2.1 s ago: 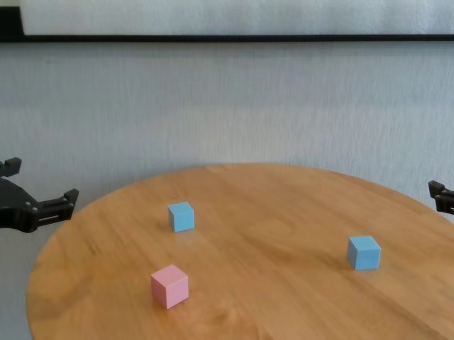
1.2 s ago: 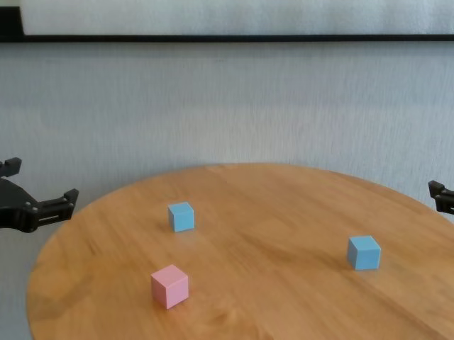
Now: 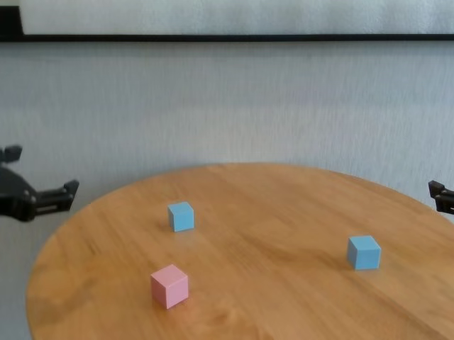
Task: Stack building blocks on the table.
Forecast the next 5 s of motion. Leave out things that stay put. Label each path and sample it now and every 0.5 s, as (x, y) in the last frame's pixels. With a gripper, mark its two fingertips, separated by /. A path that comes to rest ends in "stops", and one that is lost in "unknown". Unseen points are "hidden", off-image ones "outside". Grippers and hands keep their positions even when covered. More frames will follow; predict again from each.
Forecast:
pink cube: (170, 286) (170, 286) (170, 286) (170, 286) (170, 286) (170, 286) (170, 286) (170, 286) (177, 288) (190, 290) (196, 292)
robot's left gripper: (18, 142)/(71, 176) (57, 129)/(108, 169) (114, 150)/(166, 186) (130, 190)/(181, 217) (136, 214)/(183, 241) (148, 234)/(193, 263) (154, 248)/(197, 279) (158, 258)/(200, 289) (157, 261)/(198, 292) (155, 261)/(196, 291) (159, 259)/(199, 289)

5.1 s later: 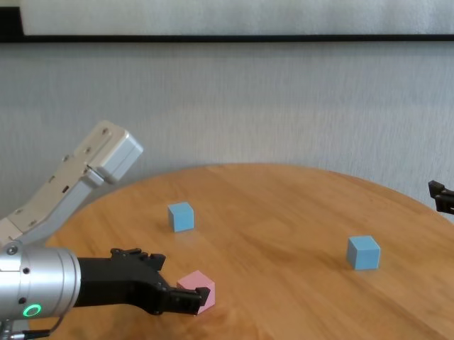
pink cube: (196, 293) (196, 293) (196, 293) (197, 293) (199, 295) (206, 285) (220, 255) (233, 225) (245, 231) (255, 243) (259, 252)
robot's left gripper: (160, 258)/(201, 289) (170, 260)/(210, 290) (179, 262)/(218, 294) (187, 267)/(220, 295) (193, 273)/(214, 292) (191, 269)/(207, 282) (198, 226)/(214, 239) (223, 201)/(238, 215) (238, 215)/(253, 229) (249, 223)/(263, 238) (253, 231)/(268, 245)

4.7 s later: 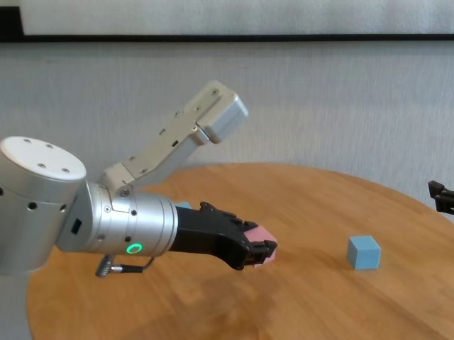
pink cube: (258, 246) (259, 257) (258, 265) (256, 270) (252, 272) stops
robot's left gripper: (251, 226)/(266, 240) (253, 236)/(268, 250) (252, 245)/(267, 259) (249, 247)/(265, 261) (243, 233)/(266, 254) (214, 191)/(248, 222) (177, 151)/(216, 186) (175, 151)/(214, 185) (178, 153)/(217, 188) stops
robot's right gripper: (430, 186)/outside (430, 186)/outside (430, 186)/outside (430, 186)/outside (430, 186)/outside (430, 186)/outside (427, 188)/outside (406, 202)/outside (376, 221)/(430, 205) (359, 238)/(411, 220) (346, 241)/(398, 225)

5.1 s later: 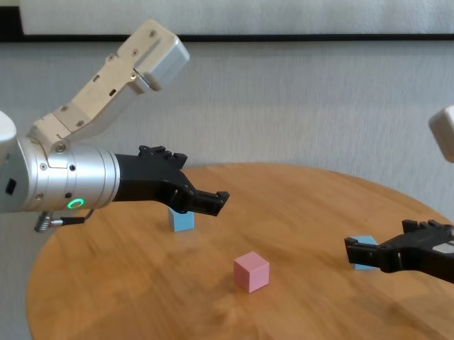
blue cube: (364, 253) (364, 253) (364, 253) (364, 253) (364, 253) (364, 253) (364, 253) (364, 253) (363, 251) (355, 240) (324, 224)
robot's right gripper: (344, 241)/(396, 226) (334, 239)/(386, 225) (333, 238)/(385, 226) (334, 242)/(386, 230) (332, 243)/(384, 231) (333, 245)/(385, 233) (334, 250)/(386, 238) (337, 251)/(384, 240) (345, 252)/(376, 244) (343, 245)/(362, 239) (311, 226)/(329, 219)

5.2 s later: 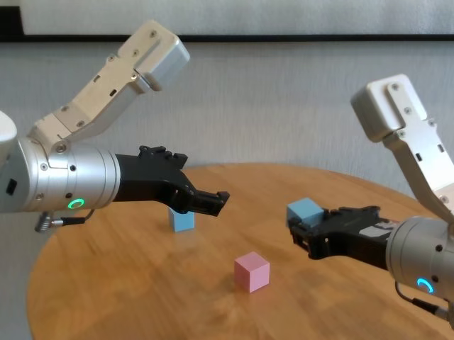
blue cube: (305, 217) (291, 231) (281, 242) (277, 249) (272, 252) (265, 254) (263, 251) stops
robot's right gripper: (297, 224)/(315, 218) (276, 236)/(295, 228) (268, 249)/(287, 239) (264, 256)/(282, 246) (257, 259)/(276, 249) (251, 261)/(270, 251) (249, 259)/(268, 249) (249, 255)/(268, 246) stops

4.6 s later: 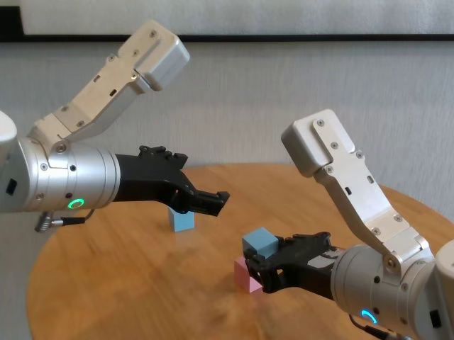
robot's left gripper: (181, 155)/(220, 190) (181, 155)/(220, 190) (181, 155)/(220, 190) (181, 155)/(220, 190) (181, 155)/(220, 190) (181, 155)/(220, 190) (181, 155)/(220, 190) (181, 155)/(220, 190) (181, 155)/(219, 189) (161, 152)/(201, 184) (134, 157)/(175, 184)
robot's right gripper: (247, 253)/(266, 244) (247, 254)/(265, 244) (245, 256)/(263, 246) (242, 257)/(261, 248) (239, 256)/(265, 243) (237, 233)/(281, 214) (279, 191)/(331, 173) (346, 191)/(396, 172) (373, 201)/(423, 182) stops

